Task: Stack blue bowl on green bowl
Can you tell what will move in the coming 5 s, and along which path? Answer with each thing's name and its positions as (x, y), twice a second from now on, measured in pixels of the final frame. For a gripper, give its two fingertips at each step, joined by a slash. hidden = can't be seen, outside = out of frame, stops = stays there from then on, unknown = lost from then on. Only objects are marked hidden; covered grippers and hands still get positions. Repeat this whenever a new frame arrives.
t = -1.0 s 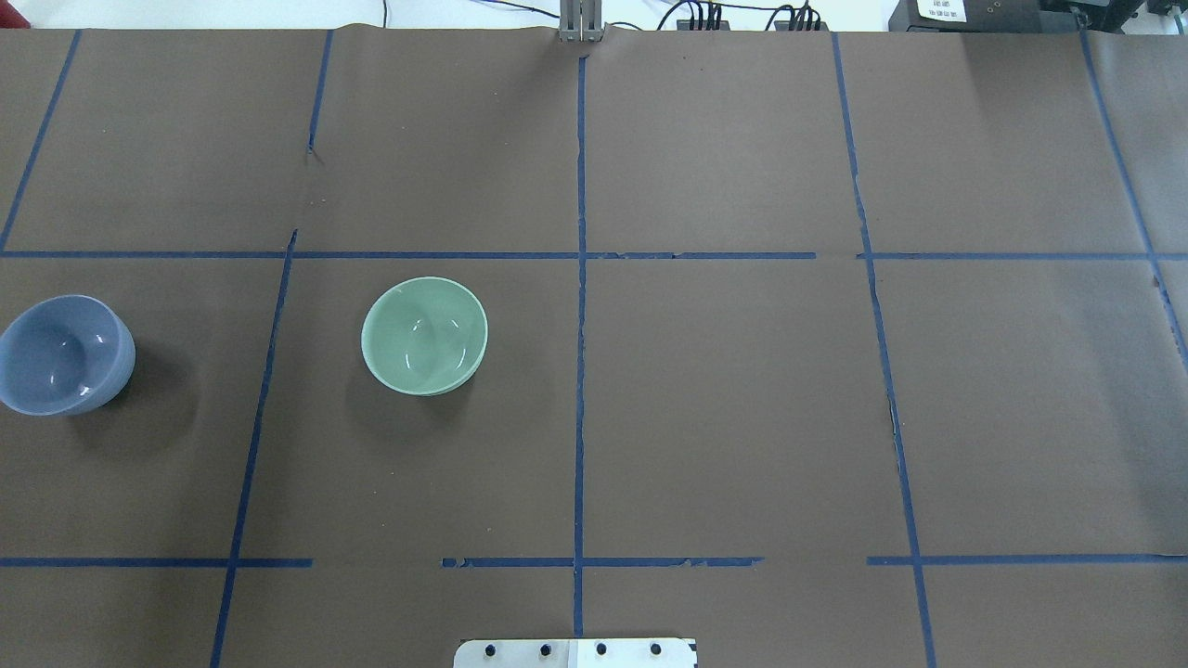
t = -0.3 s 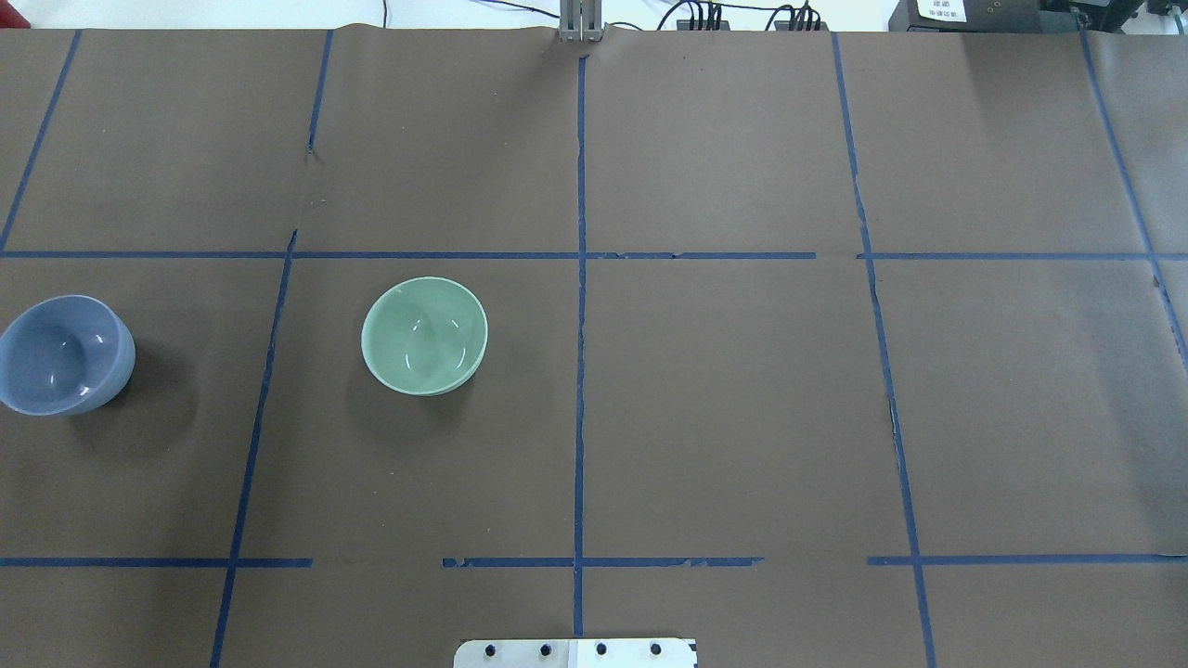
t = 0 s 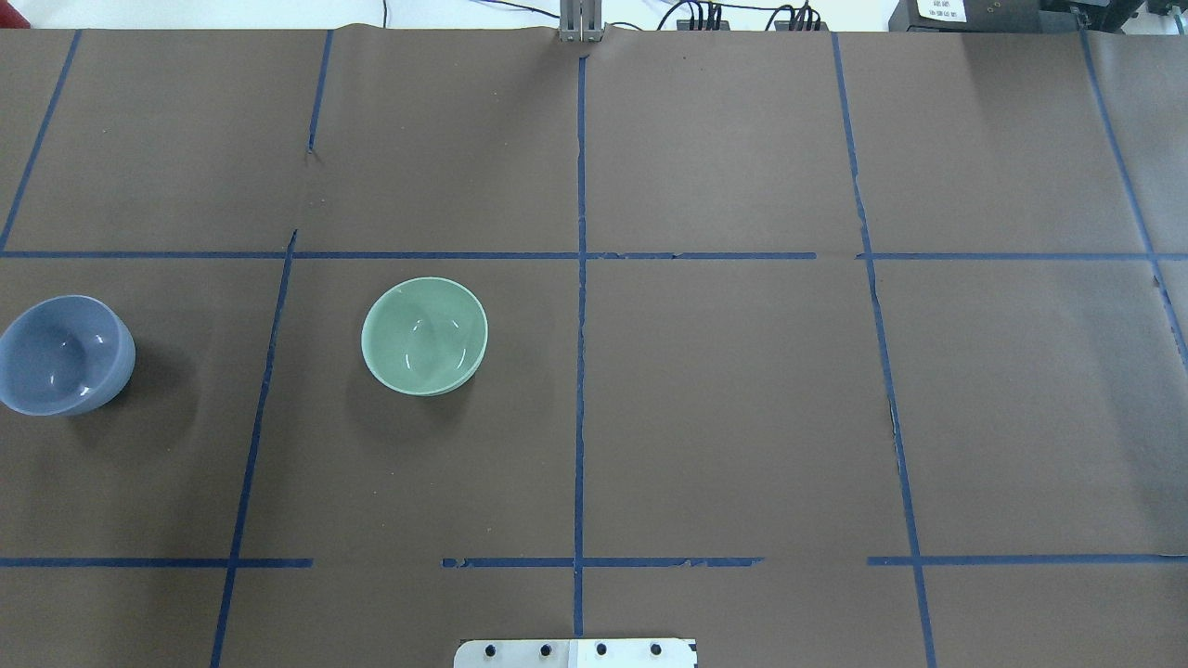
blue bowl: (65, 354) (65, 354) (65, 354) (65, 354) (81, 327) (140, 285) (303, 280) (411, 299) (417, 308) (419, 319) (421, 329)
black robot gripper: outside outside (22, 329)/(0, 358) (15, 341)/(0, 349) (23, 327)/(10, 333) (79, 294)/(67, 300) (244, 300)/(234, 306) (356, 325)/(347, 331) (358, 324)/(336, 335) (351, 316)/(303, 337) (343, 308)/(270, 339)

